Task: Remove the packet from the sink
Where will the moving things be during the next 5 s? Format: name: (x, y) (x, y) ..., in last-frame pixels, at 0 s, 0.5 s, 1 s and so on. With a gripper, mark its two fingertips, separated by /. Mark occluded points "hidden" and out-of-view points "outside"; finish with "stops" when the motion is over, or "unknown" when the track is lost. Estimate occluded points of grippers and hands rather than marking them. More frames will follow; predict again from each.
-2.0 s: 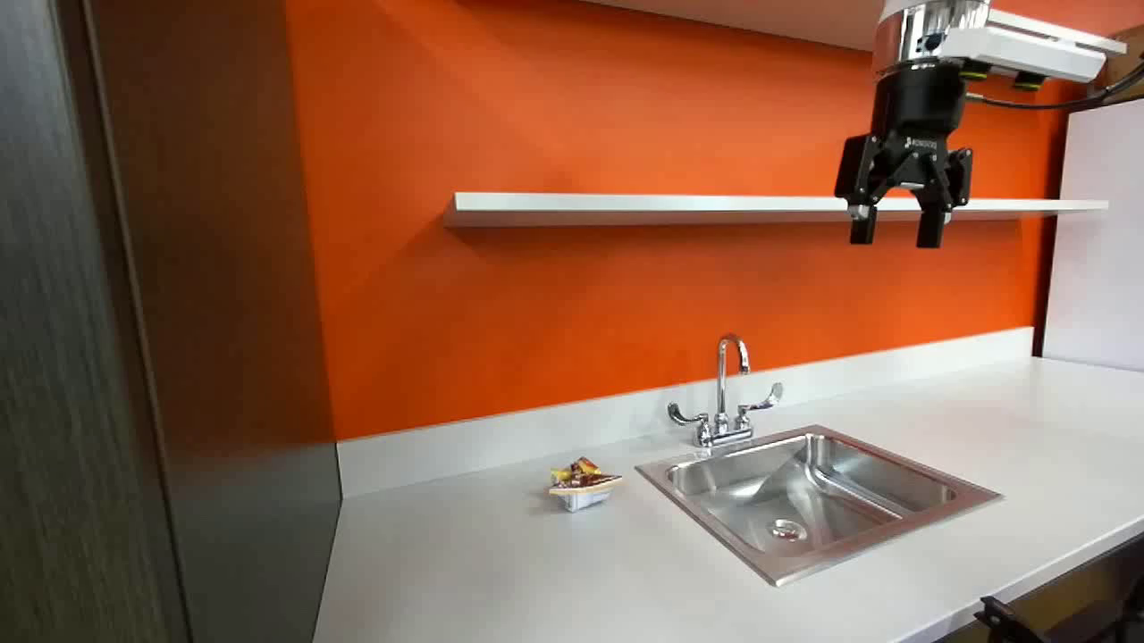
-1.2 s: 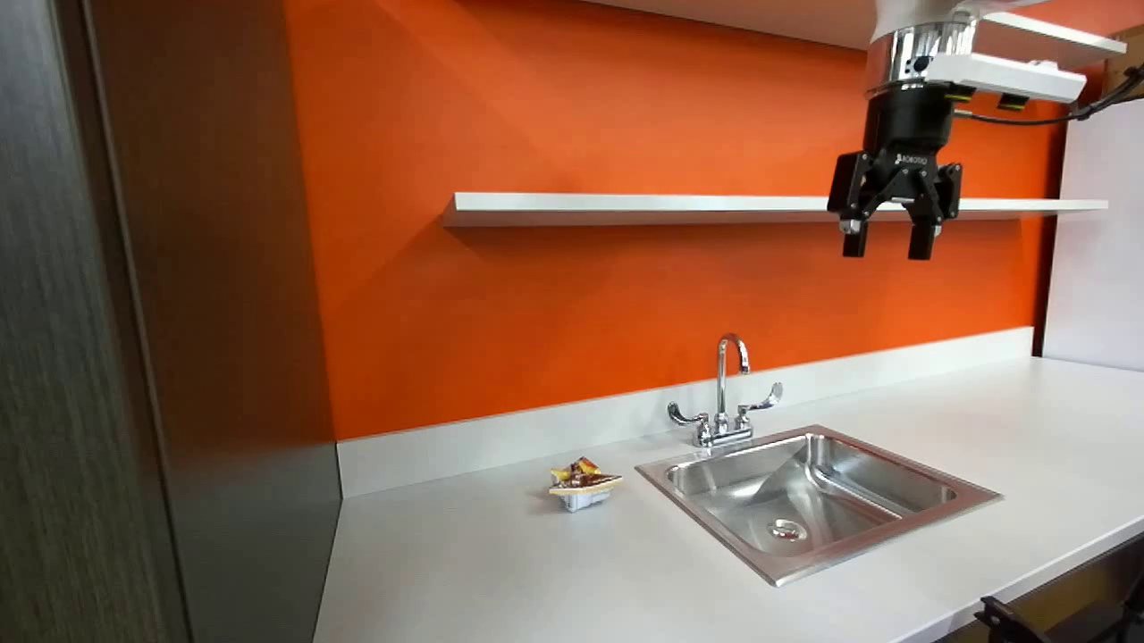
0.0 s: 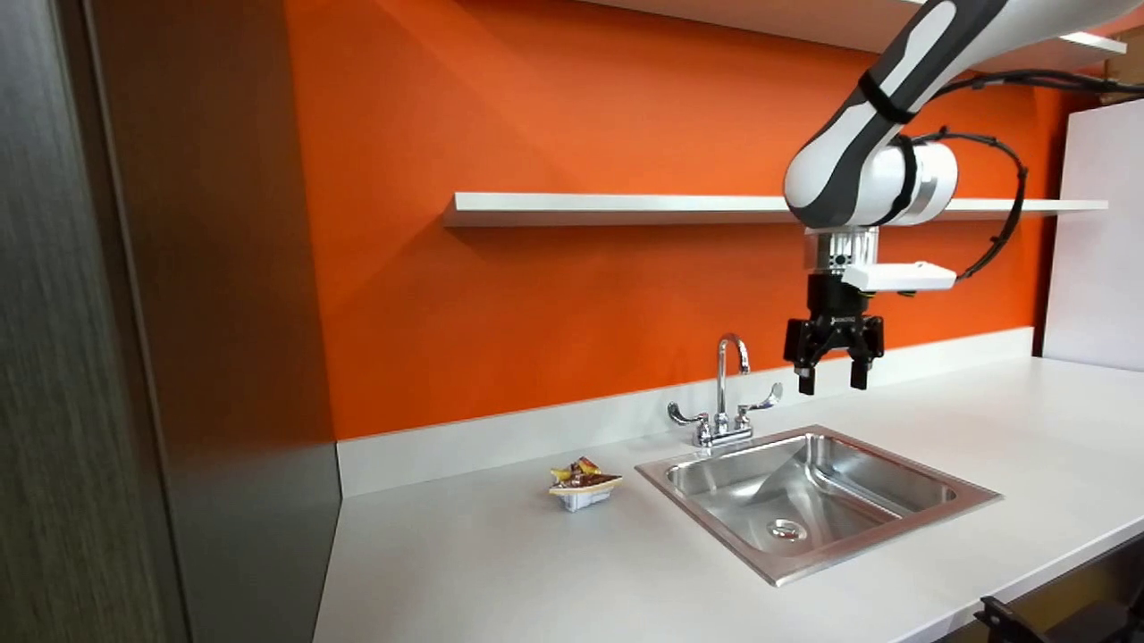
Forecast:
gripper: (855, 388)/(810, 394) (836, 423)/(794, 433) (809, 450)/(771, 463) (801, 476)/(765, 491) (799, 491)/(766, 510) (792, 508)/(760, 528) (794, 523)/(762, 544) (795, 523)/(762, 544) (797, 528)/(765, 549) (799, 536)/(767, 557) (799, 539)/(768, 561)

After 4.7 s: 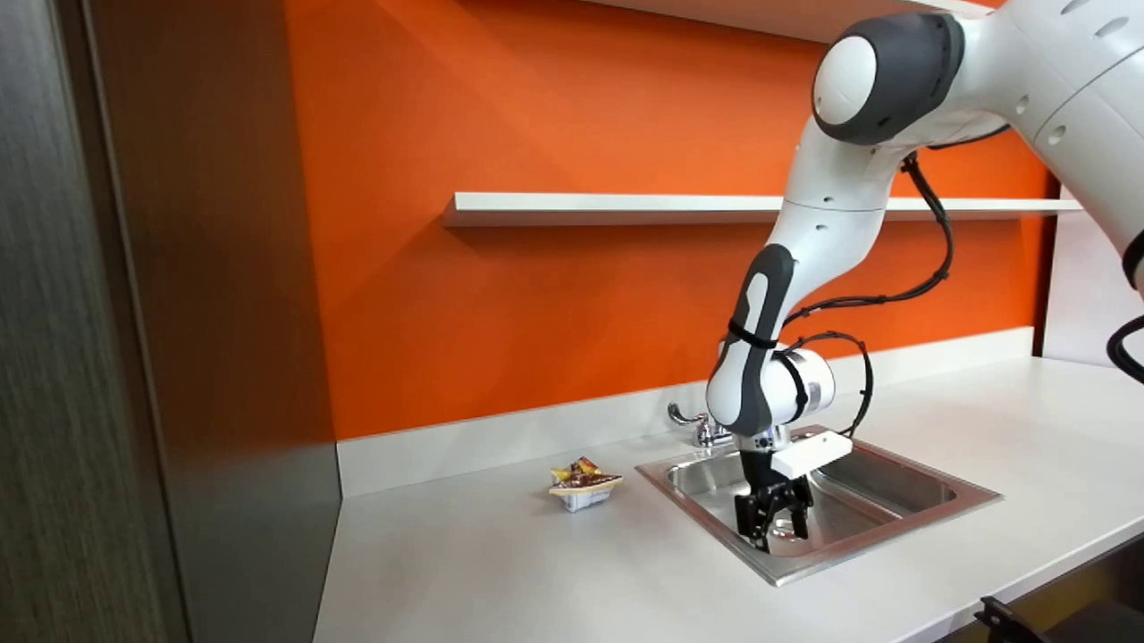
green snack packet: hidden hidden hidden hidden hidden hidden hidden hidden (749, 515) (737, 511) (725, 507)
gripper: (799, 537)/(767, 559) (797, 542)/(767, 564) (794, 543)/(764, 566) (789, 545)/(760, 568) (785, 548)/(757, 570) (777, 561)/(764, 572) (774, 559)/(761, 570) (756, 527)/(743, 537) (753, 508)/(739, 518) (750, 495)/(736, 505) (737, 487)/(725, 499)

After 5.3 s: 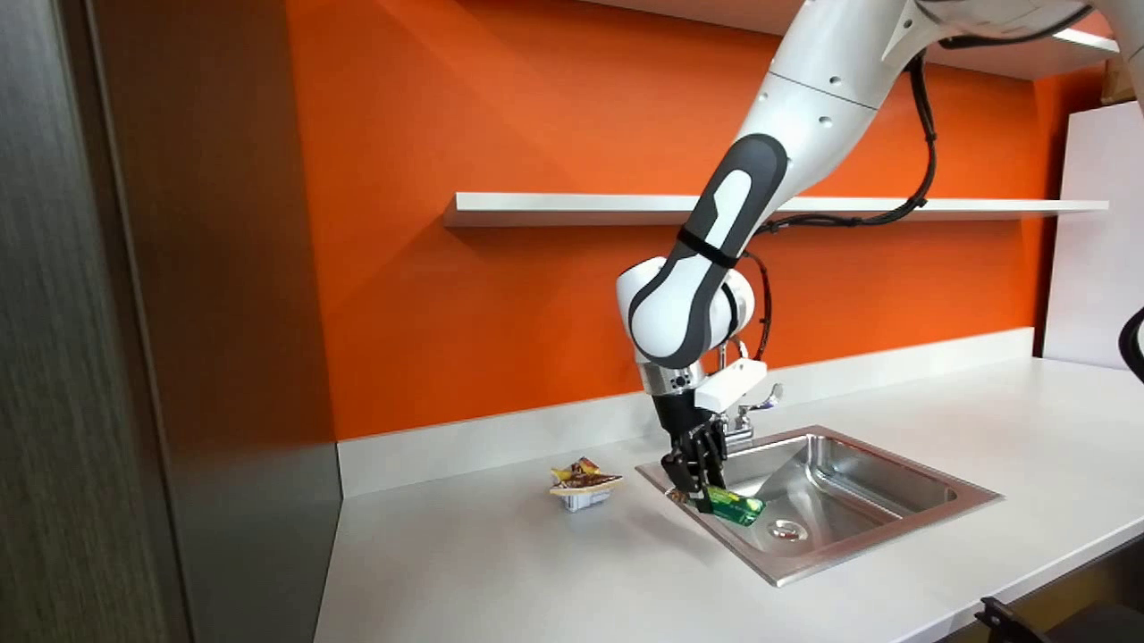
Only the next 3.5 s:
green snack packet: (717, 504) (699, 523) (683, 541) stops
gripper: (718, 495)/(707, 509) (688, 519)/(679, 535) (683, 529)/(674, 547) (683, 511)/(663, 546) (680, 492)/(654, 523) (707, 477)/(672, 503) (743, 477)/(697, 494) (771, 482)/(718, 493)

